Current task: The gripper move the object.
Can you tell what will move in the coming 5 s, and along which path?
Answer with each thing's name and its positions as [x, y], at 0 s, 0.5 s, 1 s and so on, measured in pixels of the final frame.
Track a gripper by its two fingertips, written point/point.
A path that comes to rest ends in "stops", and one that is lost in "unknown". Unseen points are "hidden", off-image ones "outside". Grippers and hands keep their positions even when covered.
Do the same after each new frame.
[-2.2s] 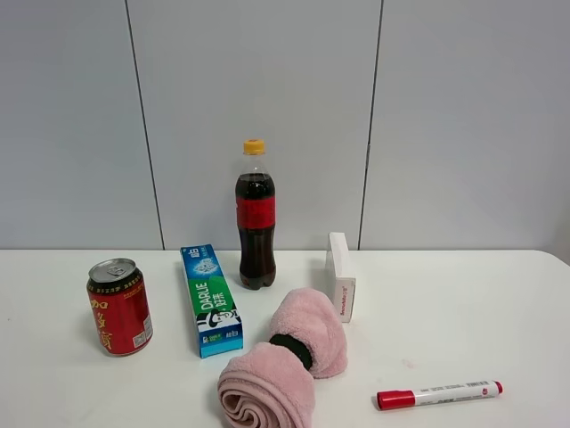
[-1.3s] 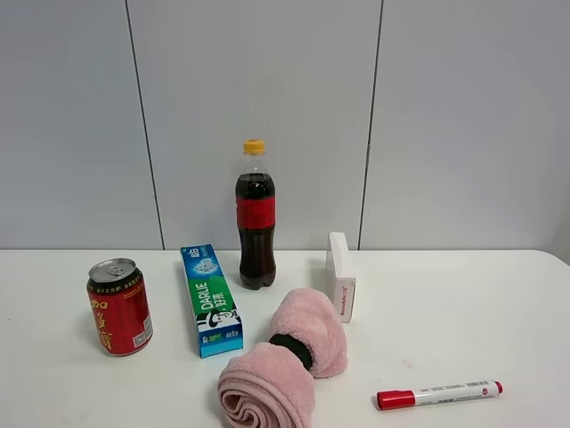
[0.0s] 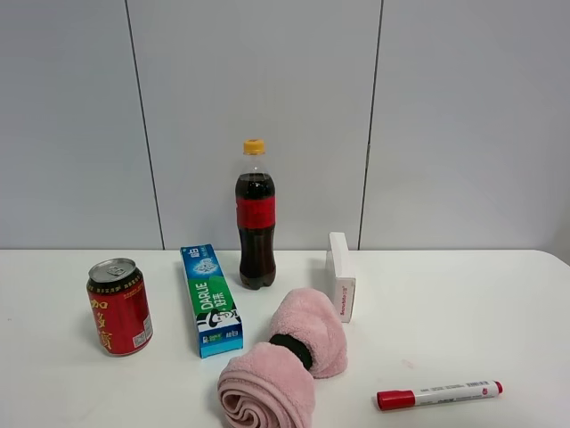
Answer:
rolled pink towel with black band: [282, 361] [282, 361] [282, 361] [282, 361] [282, 361] [282, 361] [282, 361] [282, 361] [282, 361] [281, 362] [295, 345]
black two-finger gripper: outside outside [444, 191]/[533, 203] [336, 255]/[428, 268] [289, 308]/[381, 342] [269, 306]/[348, 362] [266, 317]/[342, 377] [257, 323]/[328, 381] [253, 333]/[321, 388] [263, 346]/[310, 380] [274, 332]/[313, 346]

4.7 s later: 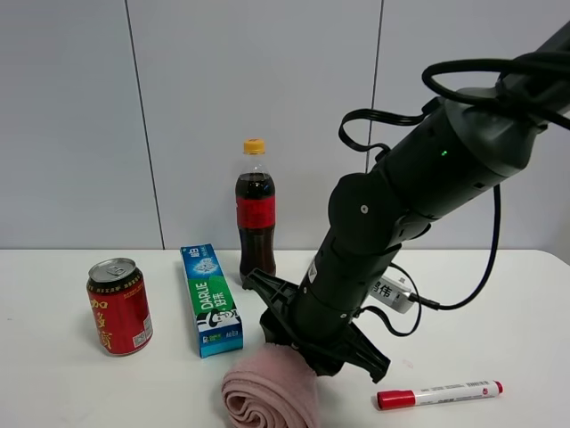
rolled pink towel with black band: [281, 363] [304, 335] [414, 243] [433, 267] [447, 287] [441, 296] [436, 305] [433, 309] stops
black two-finger gripper: [270, 350]/[303, 371] [276, 322]/[318, 331] [373, 231]/[429, 239] [401, 259]/[446, 265] [421, 274]/[463, 279] [416, 248]/[475, 255] [411, 223]/[487, 231] [408, 209]/[494, 218] outside outside outside

